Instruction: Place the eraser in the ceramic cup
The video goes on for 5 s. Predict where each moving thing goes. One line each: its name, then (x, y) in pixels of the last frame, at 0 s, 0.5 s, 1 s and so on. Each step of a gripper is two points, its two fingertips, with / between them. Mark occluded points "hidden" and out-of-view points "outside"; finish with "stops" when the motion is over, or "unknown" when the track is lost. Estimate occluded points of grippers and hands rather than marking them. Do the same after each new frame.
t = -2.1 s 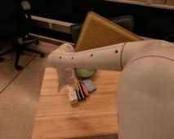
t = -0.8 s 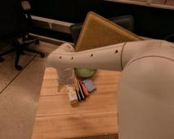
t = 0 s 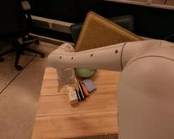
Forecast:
small white bottle: (72, 93) (72, 93) (72, 93) (72, 93) (72, 93) (72, 93) (72, 93) (72, 93) (71, 93) (69, 93) (65, 94)
robot's right gripper: (60, 92)/(77, 90) (58, 84)/(75, 81) (61, 72)/(77, 68) (71, 76)/(86, 72) (78, 80)/(92, 77) (77, 82)/(91, 80) (78, 83)/(91, 80) (75, 86)/(88, 82) (75, 88)/(88, 83) (71, 89)/(83, 84) (68, 89)/(80, 84)

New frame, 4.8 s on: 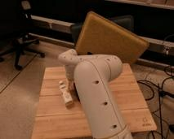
black eraser with white stripes: (79, 91) hidden (78, 92) (79, 92) (79, 85) (77, 75) (76, 70) (75, 68) (68, 58) (61, 48) (53, 45)
robot's right gripper: (69, 89)/(81, 84) (67, 89)/(79, 84) (67, 90)/(78, 85) (71, 89)/(76, 87) (75, 81)/(76, 80) (71, 69)/(72, 69) (70, 62)/(71, 62) (71, 63)/(72, 62) (72, 54)/(73, 54) (60, 41)/(61, 41) (43, 37)/(44, 37)

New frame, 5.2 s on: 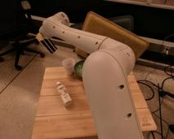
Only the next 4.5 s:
black eraser with white stripes: (49, 45) (58, 47) (60, 48) (62, 50) (63, 54) (66, 57) (65, 58) (65, 59) stops
robot's right gripper: (41, 37)/(42, 36) (50, 39)/(50, 39) (52, 40)/(53, 39) (56, 42)/(57, 41) (58, 45)/(59, 44) (61, 47)/(62, 47) (61, 49)/(62, 48) (58, 51)/(62, 49) (54, 53)/(66, 48) (51, 56)/(65, 48)

